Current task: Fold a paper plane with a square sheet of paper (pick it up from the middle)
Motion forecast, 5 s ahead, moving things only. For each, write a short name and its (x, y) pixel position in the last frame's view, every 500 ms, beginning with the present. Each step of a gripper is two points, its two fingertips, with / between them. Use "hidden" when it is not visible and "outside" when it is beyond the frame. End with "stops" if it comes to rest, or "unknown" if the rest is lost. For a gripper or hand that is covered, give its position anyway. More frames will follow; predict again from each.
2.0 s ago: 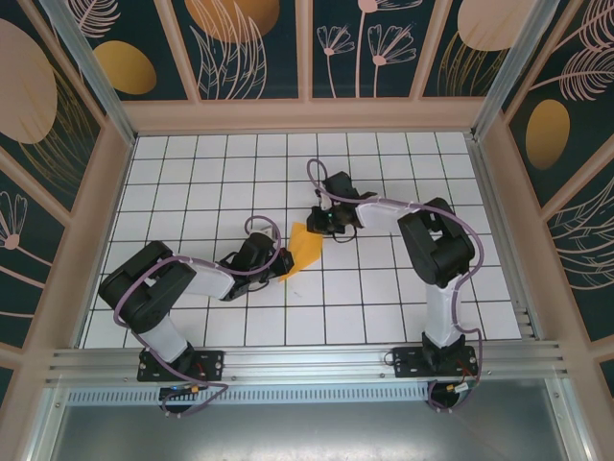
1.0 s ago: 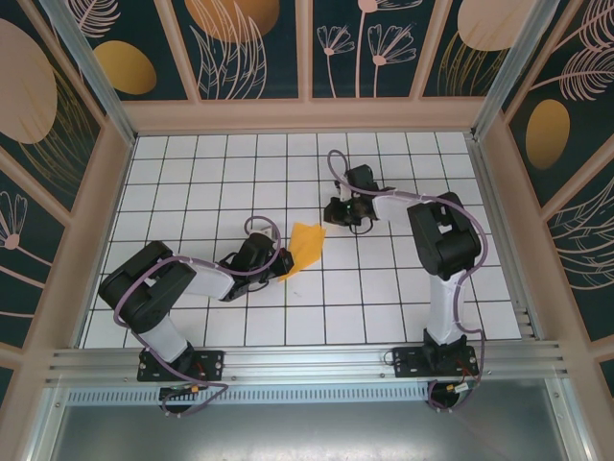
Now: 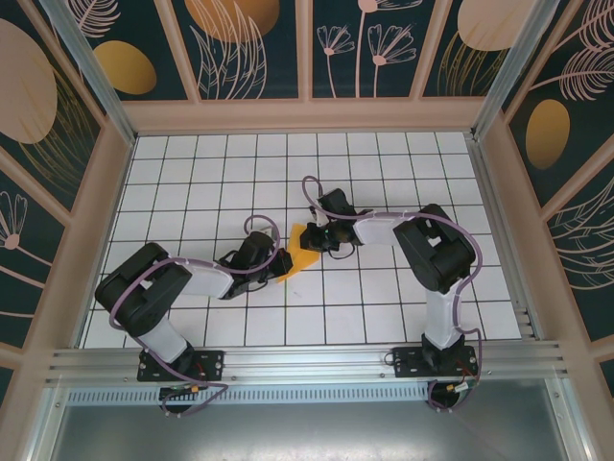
robot's left gripper: (290, 260)/(290, 260) (298, 252)/(301, 252) (297, 260)/(299, 260) (289, 269)/(290, 269) (286, 275)/(286, 275) (281, 281)/(282, 281) (275, 277)/(276, 277) (284, 266)/(285, 265) stops
robot's right gripper: (301, 246)/(303, 246) (301, 246)/(303, 246) (301, 245)/(302, 246) (300, 246)/(302, 246) (300, 246)/(301, 246) (300, 245)/(301, 246) (300, 245)/(301, 246) (299, 245)/(300, 245) (298, 244)/(299, 244) (288, 255)/(290, 255) (296, 247)/(298, 248)

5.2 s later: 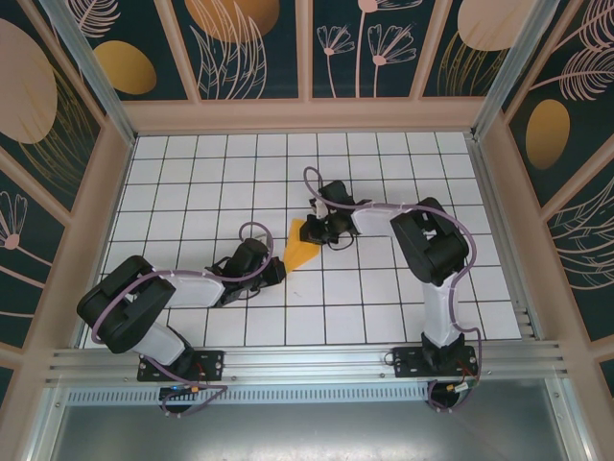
orange paper sheet: (302, 243) (302, 240) (302, 240) (302, 240) (299, 237) (296, 223) (295, 206) (293, 211) (282, 212) (242, 229) (257, 246)
robot's left gripper: (283, 270)/(284, 270) (284, 271)/(284, 271) (277, 260)/(287, 257) (269, 253)/(285, 247) (259, 255)/(281, 245) (262, 247)/(279, 236) (281, 229)/(288, 224) (286, 216)/(286, 216) (275, 212)/(276, 212) (230, 217)/(232, 216) (247, 242)/(249, 242)
robot's right gripper: (302, 239)/(303, 239) (326, 210)/(328, 211) (314, 223)/(327, 228) (298, 235)/(309, 238) (295, 230)/(297, 230) (294, 207)/(294, 207) (293, 199)/(293, 199) (293, 205)/(294, 206) (320, 197)/(338, 202) (343, 211)/(369, 217) (347, 218)/(374, 224)

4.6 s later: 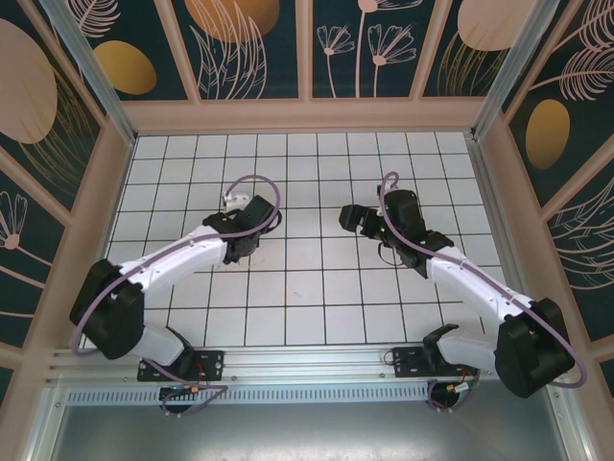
orange paper sheet: hidden (257, 246) (259, 246) (260, 247) (260, 247) (268, 248) (288, 250) (299, 252) stops
robot's left gripper: (231, 229)/(233, 229) (256, 246)/(258, 246) (263, 247)/(280, 249) (229, 234)/(264, 228) (203, 252)/(234, 238) (201, 258)/(229, 242) (214, 257)/(240, 241) (223, 256)/(248, 242) (227, 253)/(251, 239) (234, 254)/(256, 239) (268, 263)/(286, 253)
robot's right gripper: (345, 213)/(372, 219) (349, 220)/(376, 227) (352, 221)/(380, 229) (319, 232)/(345, 234) (259, 255)/(271, 253) (258, 265)/(269, 264) (287, 267)/(297, 265) (303, 250)/(312, 249) (305, 257)/(313, 256) (311, 255)/(318, 255) (313, 254)/(320, 256)

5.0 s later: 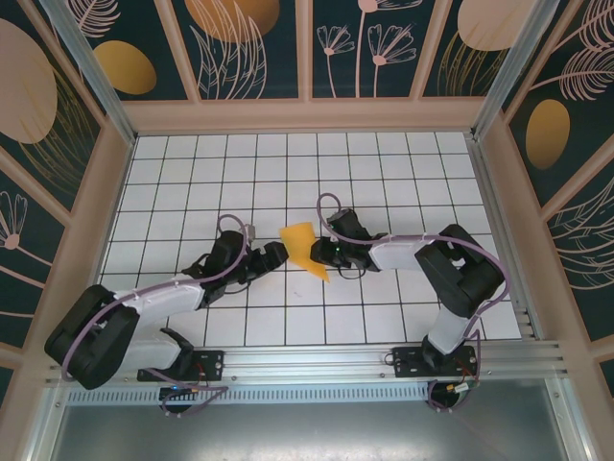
orange paper sheet: (303, 249) (303, 249) (303, 249) (303, 249) (306, 247) (296, 241) (284, 239) (282, 243) (279, 245) (269, 251) (267, 251)
robot's left gripper: (267, 263)/(286, 252) (285, 262)/(298, 253) (287, 259)/(302, 248) (288, 260)/(301, 250) (297, 256)/(300, 253) (289, 249)/(290, 249) (273, 243)/(274, 243) (273, 252)/(274, 252) (272, 249)/(273, 248) (260, 261)/(261, 261) (261, 261)/(262, 261)
robot's right gripper: (313, 254)/(320, 256) (314, 254)/(320, 256) (314, 254)/(320, 256) (313, 254)/(319, 256) (313, 254)/(322, 257) (315, 230)/(341, 231) (316, 226)/(346, 222) (310, 241)/(335, 231) (299, 261)/(318, 243) (281, 279)/(293, 259) (273, 281)/(281, 265)

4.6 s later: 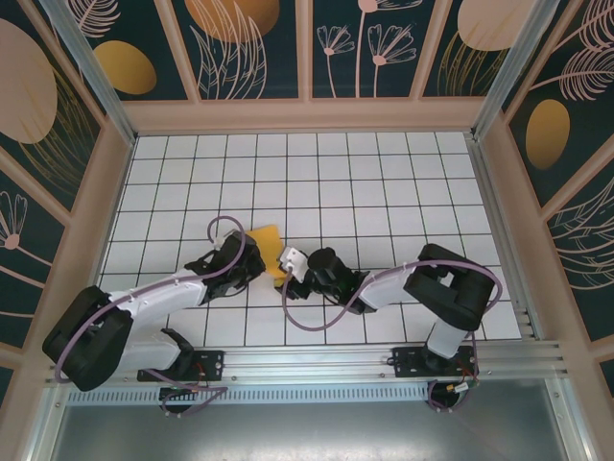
orange paper sheet: (267, 252) (267, 251) (268, 249) (270, 249) (274, 251) (277, 252) (283, 249) (288, 245) (295, 245) (300, 249) (303, 250)
robot's left gripper: (259, 263)/(259, 263) (262, 260)/(263, 260) (262, 258)/(263, 258) (263, 258)/(264, 258) (254, 257)/(265, 249) (229, 249)/(253, 230) (228, 254)/(253, 236) (238, 249)/(261, 235) (259, 247)/(272, 239) (275, 245)/(286, 240) (283, 243)/(293, 239)
robot's right gripper: (277, 280)/(287, 261) (272, 281)/(280, 264) (271, 273)/(278, 260) (271, 266)/(276, 257) (273, 261)/(274, 260) (282, 262)/(283, 261) (288, 262)/(288, 261) (293, 254)/(294, 254) (298, 251)/(298, 251) (306, 250)/(306, 250) (307, 250)/(308, 250)

